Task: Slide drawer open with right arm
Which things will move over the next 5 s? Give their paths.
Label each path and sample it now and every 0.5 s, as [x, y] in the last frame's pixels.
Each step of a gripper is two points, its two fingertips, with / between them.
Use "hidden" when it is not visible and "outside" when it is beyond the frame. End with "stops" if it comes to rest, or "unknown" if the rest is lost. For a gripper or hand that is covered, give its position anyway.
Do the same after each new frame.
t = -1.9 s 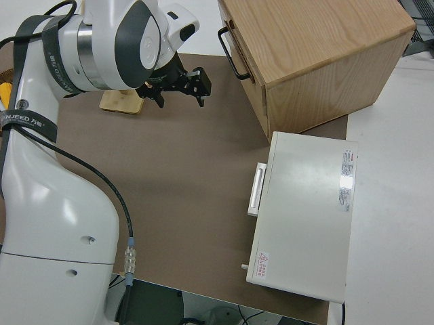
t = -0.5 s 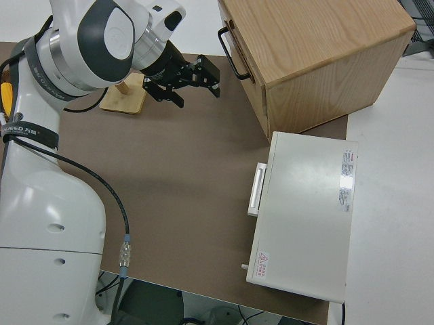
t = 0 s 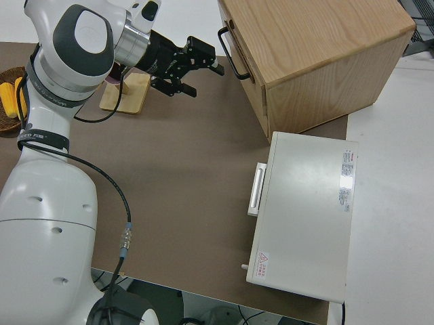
wooden drawer with black handle: [288, 41] [288, 41] [288, 41] [288, 41] [288, 41] [288, 41] [287, 42] [285, 42] [276, 46] [258, 53] [238, 60]
black two-finger gripper: [223, 73]/[196, 95] [211, 45]/[196, 76] [210, 38]/[202, 69] [215, 41]/[211, 69] [220, 44]/[220, 68] [223, 43]/[225, 66] [226, 43]/[229, 63] [228, 49]/[229, 59] [221, 56]/[223, 60] [203, 63]/[205, 67] [184, 71]/[185, 75]

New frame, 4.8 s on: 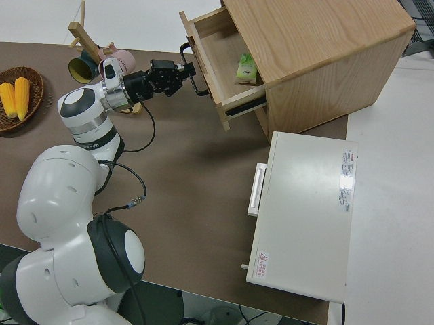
wooden drawer with black handle: [248, 57] [225, 66] [202, 74] [197, 76] [193, 78] stops
small green carton: [248, 69] [225, 78] [203, 87] [198, 89] [193, 90] stops
black two-finger gripper: [193, 67]/[194, 72] [171, 76]/[172, 81] [149, 85]/[150, 89] [143, 88]/[144, 92] [138, 90]/[139, 94] [137, 90]/[138, 94] [137, 90]/[138, 94] [137, 90]/[138, 94] [137, 90]/[138, 94] [137, 90]/[138, 94] [128, 89]/[133, 98]

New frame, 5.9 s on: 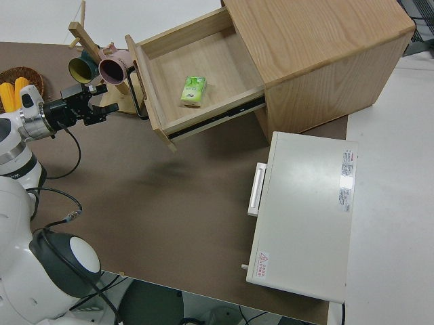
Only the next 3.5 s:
black two-finger gripper: [106, 88]/[118, 107] [104, 89]/[106, 109] [123, 90]/[110, 105] [153, 91]/[121, 99] [180, 95]/[142, 99] [204, 99]/[163, 101] [213, 102]/[172, 103] [223, 106]/[182, 105]

